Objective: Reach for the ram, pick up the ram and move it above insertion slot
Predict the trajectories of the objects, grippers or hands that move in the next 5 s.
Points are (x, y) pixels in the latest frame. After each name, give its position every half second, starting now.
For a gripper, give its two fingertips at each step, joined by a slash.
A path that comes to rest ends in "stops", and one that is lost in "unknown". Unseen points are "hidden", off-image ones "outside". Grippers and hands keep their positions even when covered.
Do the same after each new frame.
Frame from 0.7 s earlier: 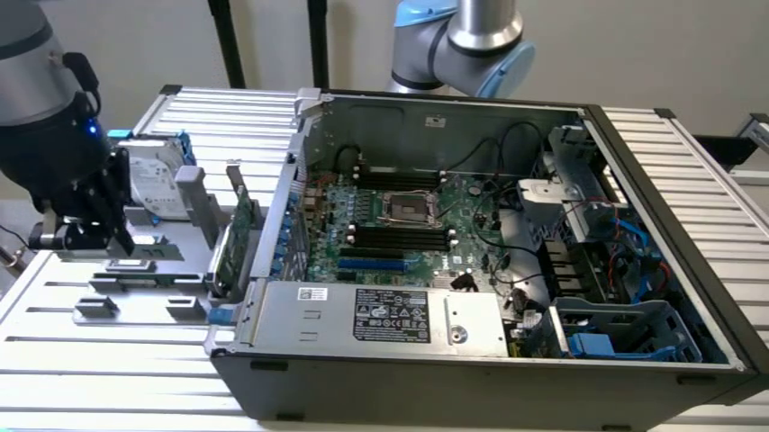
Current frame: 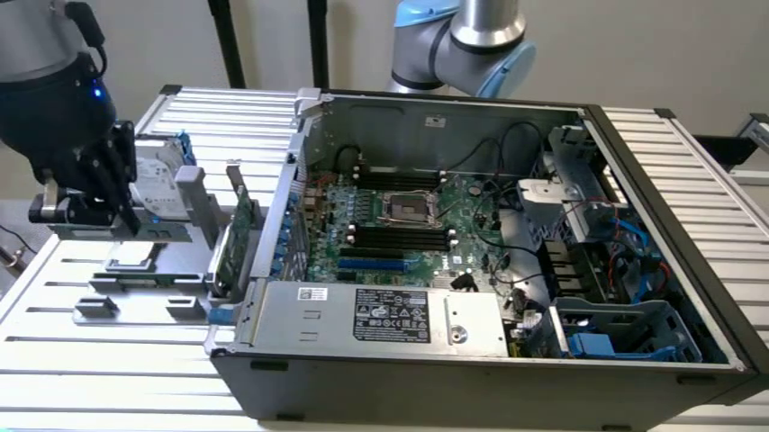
green RAM stick: (121, 230) (130, 219) (141, 210) (155, 204) (168, 198) (181, 192) (195, 186) (215, 184) (237, 182) (261, 181) (285, 179)
gripper: (132, 233)/(130, 236) (140, 220)/(138, 223) (151, 211)/(150, 214) (163, 202)/(162, 205) (176, 194)/(175, 197) (192, 189)/(191, 192) (211, 185)/(210, 188) (231, 183)/(231, 186) (254, 181)/(253, 184) (277, 180)/(277, 182) (301, 178)/(301, 181)

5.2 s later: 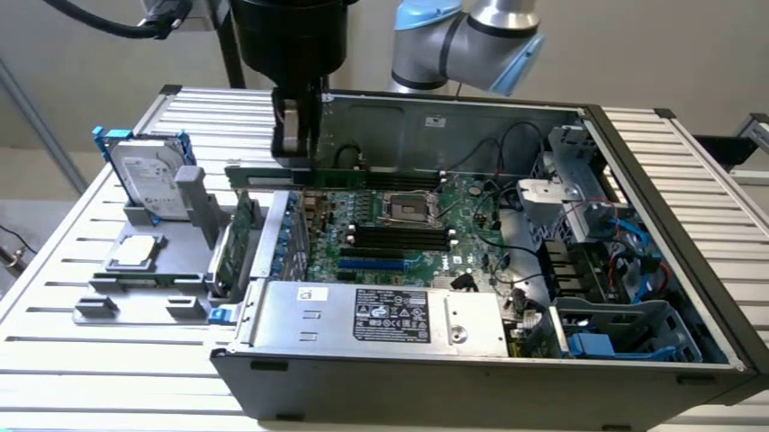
green RAM stick: (296, 179) (320, 177) (343, 175) (367, 174) (375, 169) (383, 163) (392, 158) (400, 152) stops
gripper: (311, 178)/(311, 180) (334, 176)/(334, 179) (357, 175)/(357, 177) (380, 173)/(380, 176) (396, 169)/(396, 171) (405, 162)/(406, 164) (411, 154)/(411, 156) (412, 151)/(413, 153) stops

